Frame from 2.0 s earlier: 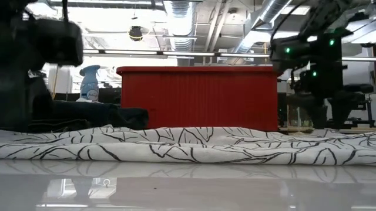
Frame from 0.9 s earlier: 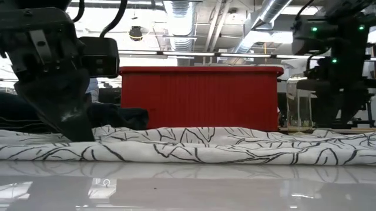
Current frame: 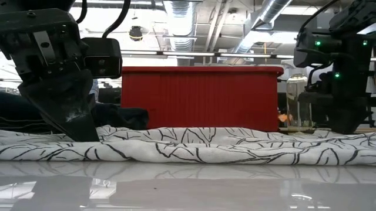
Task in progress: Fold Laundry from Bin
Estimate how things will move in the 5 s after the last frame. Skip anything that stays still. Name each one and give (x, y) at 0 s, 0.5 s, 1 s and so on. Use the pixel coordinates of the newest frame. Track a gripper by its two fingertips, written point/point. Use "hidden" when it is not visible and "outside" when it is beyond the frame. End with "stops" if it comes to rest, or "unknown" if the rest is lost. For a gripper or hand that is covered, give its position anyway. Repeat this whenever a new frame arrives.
white cloth with black line pattern: (190, 146) (191, 146) (202, 142) (194, 144) (191, 145) (191, 145) (191, 145) (191, 145) (190, 146) stops
robot's left gripper: (95, 149)/(95, 147) (94, 150)/(93, 149) (86, 154)/(85, 154) (79, 158)/(78, 157) (78, 158)/(77, 157) (77, 159)/(75, 158) (78, 160)/(77, 159) (77, 160)/(76, 159) (80, 159)/(79, 159) (80, 159)/(78, 159) (57, 167)/(56, 166)
robot's right gripper: (344, 146)/(350, 146) (358, 130)/(358, 130) (345, 101)/(345, 101) (346, 92)/(351, 90) (346, 95)/(366, 92) outside outside outside outside outside outside

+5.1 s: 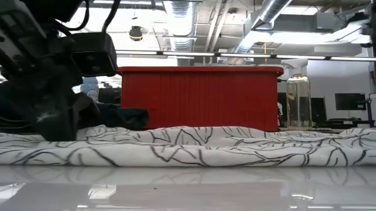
robot's left gripper: (48, 170)/(46, 169) (80, 93)/(78, 90) (148, 53)/(148, 51) (113, 98)/(113, 95) (79, 139)/(78, 137) (77, 149)/(76, 147) (76, 150)/(75, 148) (83, 151)/(82, 150) (87, 151)/(86, 150) (87, 151)/(86, 150) (83, 153)/(82, 152)

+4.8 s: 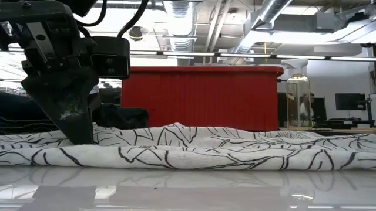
robot's left gripper: (85, 152)/(84, 151) (82, 154)/(81, 153) (78, 155)/(77, 154) (77, 155)/(76, 154) (76, 155)/(75, 154) (89, 143)/(88, 141) (85, 150)/(84, 149) stops

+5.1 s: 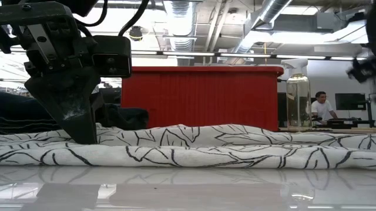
robot's left gripper: (88, 150)/(87, 149) (93, 149)/(92, 148) (95, 149)/(95, 148) (95, 149)/(94, 148) (95, 149)/(94, 148) (95, 150)/(94, 149) (95, 149)/(94, 149) (96, 149)/(95, 149) (100, 149)/(100, 148) (95, 150)/(94, 149) (94, 150)/(94, 149)

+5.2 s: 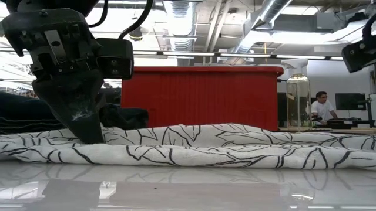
robot's left gripper: (94, 151)/(93, 150) (109, 110)/(109, 107) (195, 76)/(196, 75) (156, 96)/(156, 90) (156, 101)/(152, 94) (149, 123)/(141, 117) (142, 141)/(133, 139) (135, 147)/(134, 147) (135, 113)/(135, 113) (131, 112)/(131, 112) (160, 100)/(161, 95)
robot's right gripper: outside outside (344, 107)/(342, 105) (314, 90)/(308, 93) (299, 116)/(292, 118) (299, 131)/(292, 134) (293, 131)/(287, 133) (297, 131)/(291, 133) (296, 128)/(292, 130) (281, 109)/(277, 113) (279, 108)/(276, 112)

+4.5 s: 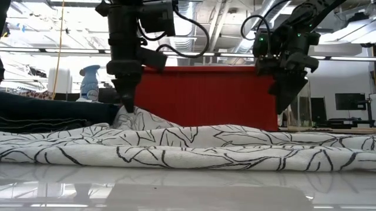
robot's left gripper: (131, 112)/(131, 112) (160, 100)/(161, 95) (185, 124)/(184, 124) (198, 128)/(195, 129) (193, 141)/(190, 143) (190, 131)/(190, 132) (189, 138)/(189, 140) (168, 136)/(168, 136) (169, 135)/(169, 135) (165, 138)/(165, 138) (165, 139)/(165, 139)
robot's right gripper: (281, 109)/(277, 113) (279, 108)/(276, 112) (276, 107)/(274, 111) (275, 107)/(273, 111) (275, 106)/(273, 111) (276, 106)/(273, 111) (280, 121)/(278, 124) (281, 125)/(279, 127) (286, 137)/(284, 138) (308, 146)/(307, 146) (302, 106)/(302, 107)

